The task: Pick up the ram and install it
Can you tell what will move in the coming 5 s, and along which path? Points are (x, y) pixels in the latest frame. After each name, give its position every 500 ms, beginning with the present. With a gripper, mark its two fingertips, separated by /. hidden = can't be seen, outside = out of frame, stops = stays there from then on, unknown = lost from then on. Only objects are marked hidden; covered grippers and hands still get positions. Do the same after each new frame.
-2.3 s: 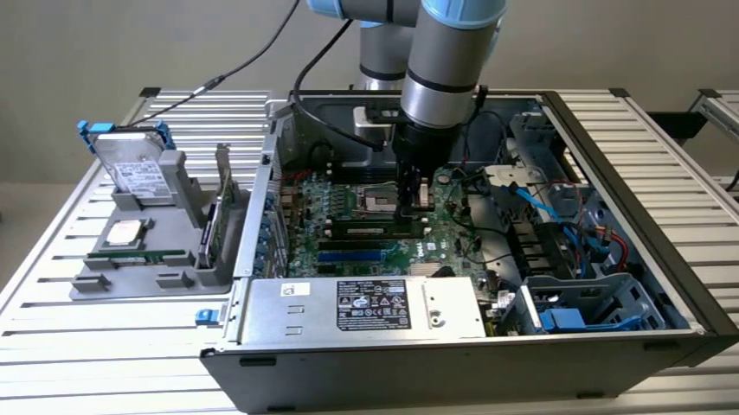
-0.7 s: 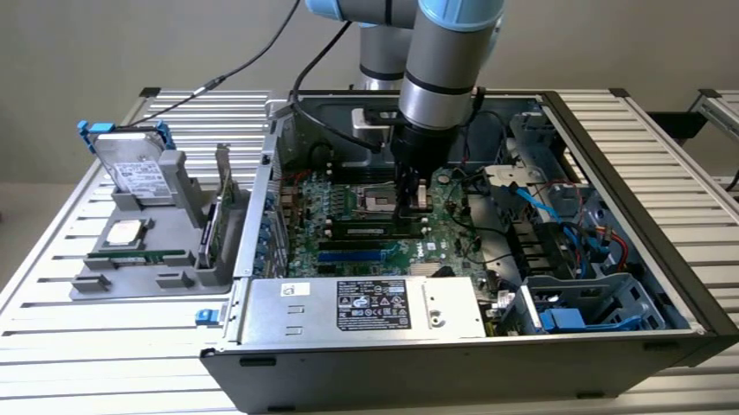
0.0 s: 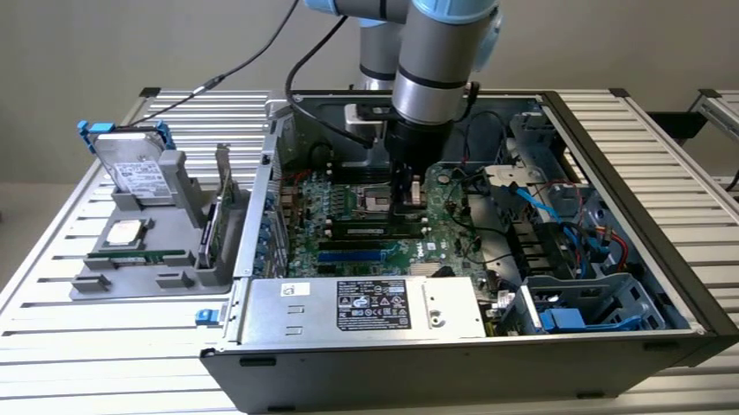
gripper: (395, 220)/(395, 220) (388, 220)/(388, 220) (381, 219)/(381, 220) (375, 219)/(375, 219) (370, 219)/(370, 219) (368, 219)/(368, 219) stops

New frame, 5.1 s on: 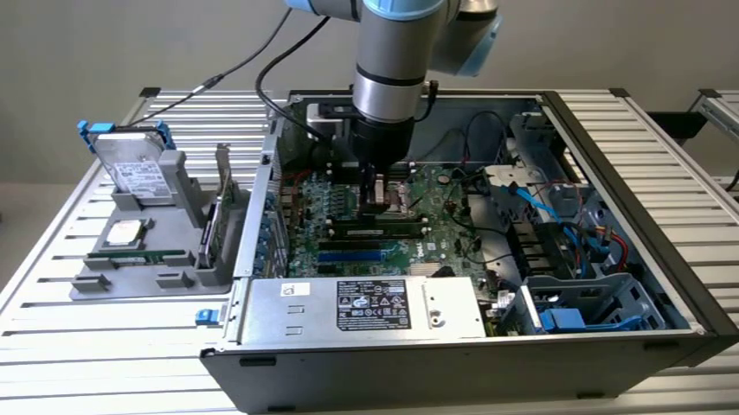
gripper: (365, 221)/(365, 221) (365, 213)/(365, 213) (366, 211)/(366, 212) (369, 212)/(369, 212) (376, 212)/(376, 213) (381, 213)/(381, 213) stops

